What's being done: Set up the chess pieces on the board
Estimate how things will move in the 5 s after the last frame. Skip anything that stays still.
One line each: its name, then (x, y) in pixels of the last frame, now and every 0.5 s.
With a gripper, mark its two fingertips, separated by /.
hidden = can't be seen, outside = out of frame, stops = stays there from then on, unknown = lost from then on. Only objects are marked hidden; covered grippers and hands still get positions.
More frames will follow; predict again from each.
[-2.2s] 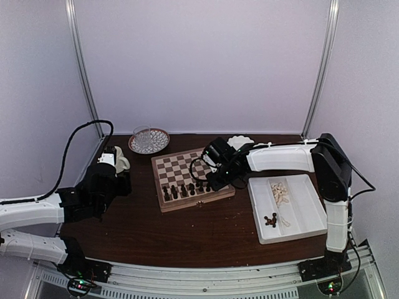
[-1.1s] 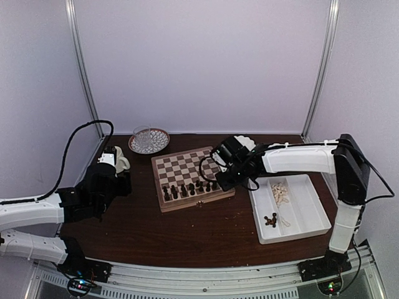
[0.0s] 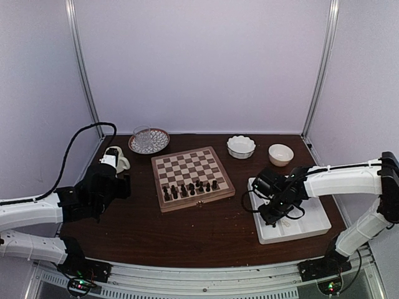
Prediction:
robot's left gripper: (112, 174)/(130, 176) (113, 173)/(130, 175) (113, 173)/(131, 176) (120, 174)/(137, 177) (126, 173)/(143, 177) (127, 174)/(143, 178) (128, 176)/(145, 180) stops
robot's right gripper: (266, 218)/(271, 215) (263, 219)/(268, 215) (264, 211)/(266, 210) (257, 184)/(260, 183) (237, 162)/(239, 161) (224, 176)/(227, 175) (222, 178)/(225, 177) (220, 179)/(227, 177) (223, 167)/(231, 165) (224, 182)/(230, 179) (222, 183)/(228, 181)

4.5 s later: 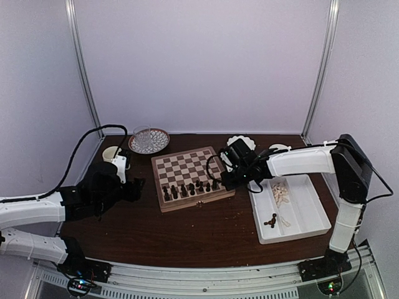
robot's right gripper: (224, 182)/(230, 180) (223, 184)/(228, 181) (223, 183)/(227, 182) (223, 183)/(226, 181) (223, 182)/(225, 181) (222, 173)/(225, 172) (210, 168)/(212, 167) (206, 177)/(208, 176) (205, 179)/(207, 178) stops

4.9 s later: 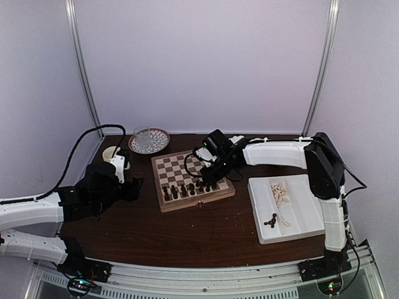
dark chess pawn: (268, 223) (268, 223) (268, 223) (268, 223) (268, 223) (268, 223) (268, 224) (267, 219) (264, 207) (261, 194) (240, 189)
dark chess bishop: (274, 221) (274, 221) (274, 221) (274, 221) (274, 221) (274, 221) (274, 221) (272, 215) (268, 203) (265, 192) hidden
robot's left gripper: (126, 175)/(143, 179) (126, 175)/(143, 179) (126, 175)/(143, 179) (126, 175)/(143, 179) (126, 174)/(143, 178) (127, 174)/(143, 179) (127, 174)/(143, 178) (126, 173)/(143, 178) (127, 174)/(143, 178) (134, 175)/(149, 180) (151, 180)/(167, 195)
robot's right gripper: (204, 180)/(207, 178) (204, 179)/(207, 177) (207, 167)/(211, 165) (253, 192)/(259, 190) (276, 212)/(280, 212) (272, 216)/(276, 217) (270, 215)/(276, 215) (268, 216)/(271, 216) (263, 201)/(266, 201) (261, 183)/(263, 182) (238, 177)/(240, 177)

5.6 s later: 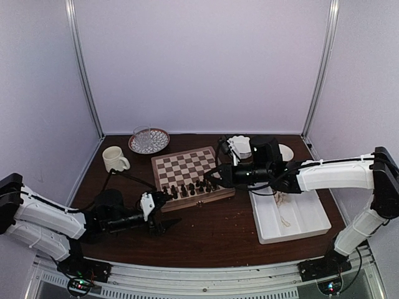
dark chess pawn: (209, 184) (201, 193) (193, 202) (187, 207) (187, 207) (189, 207) (187, 206) (189, 207) (188, 206) (183, 222) (180, 249)
robot's left gripper: (173, 197)/(182, 219) (179, 196)/(187, 217) (183, 199)/(190, 217) (187, 202)/(191, 217) (189, 207)/(190, 212) (188, 207)/(189, 211) (186, 204)/(188, 209) (187, 207)/(188, 211) (187, 203)/(188, 208) (187, 205)/(187, 206) (171, 186)/(184, 209)
robot's right gripper: (204, 177)/(205, 177) (190, 184)/(191, 184) (182, 195)/(183, 194) (178, 198)/(180, 197) (180, 197)/(181, 196) (245, 180)/(247, 179) (267, 197)/(269, 196) (252, 199)/(263, 195) (202, 187)/(211, 183) (192, 201)/(197, 196) (204, 197)/(213, 191)

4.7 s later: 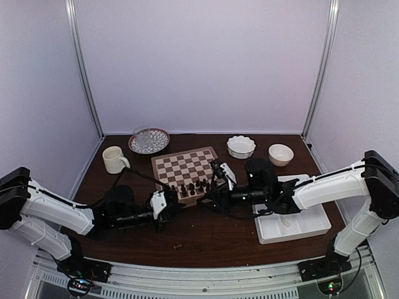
robot's left gripper: (185, 205)/(187, 209) (155, 185)/(171, 202) (150, 233)/(166, 250) (170, 239)/(191, 254) (188, 250)/(212, 265) (193, 254)/(214, 264) (189, 257)/(199, 262) (187, 256)/(200, 262) (191, 255)/(200, 260) (194, 256)/(197, 258) (172, 247)/(175, 249)
robot's right gripper: (198, 201)/(205, 196) (207, 194)/(217, 189) (212, 190)/(223, 185) (216, 189)/(227, 184) (226, 182)/(238, 179) (229, 181)/(241, 178) (230, 180)/(241, 178) (230, 180)/(242, 177) (230, 181)/(241, 178) (228, 183)/(239, 180) (208, 192)/(217, 188)

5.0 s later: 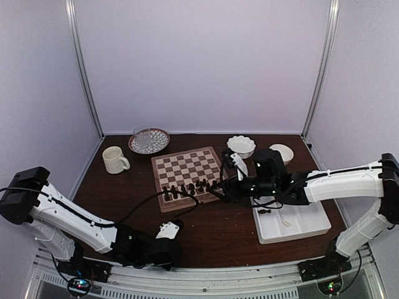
robot's left gripper: (173, 248)/(177, 250) (164, 235)/(167, 237) (166, 232)/(169, 234) (174, 232)/(177, 235) (174, 232)/(177, 235) (175, 232)/(178, 234) (168, 225)/(179, 235) (140, 183)/(156, 189) (125, 174)/(143, 176) (127, 173)/(146, 176) (128, 173)/(151, 177)
robot's right gripper: (210, 190)/(218, 186) (194, 215)/(199, 214) (181, 224)/(185, 224) (177, 228)/(180, 227) (177, 229)/(179, 229) (177, 230)/(178, 230) (183, 222)/(183, 222) (211, 180)/(212, 179) (216, 164)/(217, 163) (217, 170)/(218, 170) (213, 176)/(214, 176)

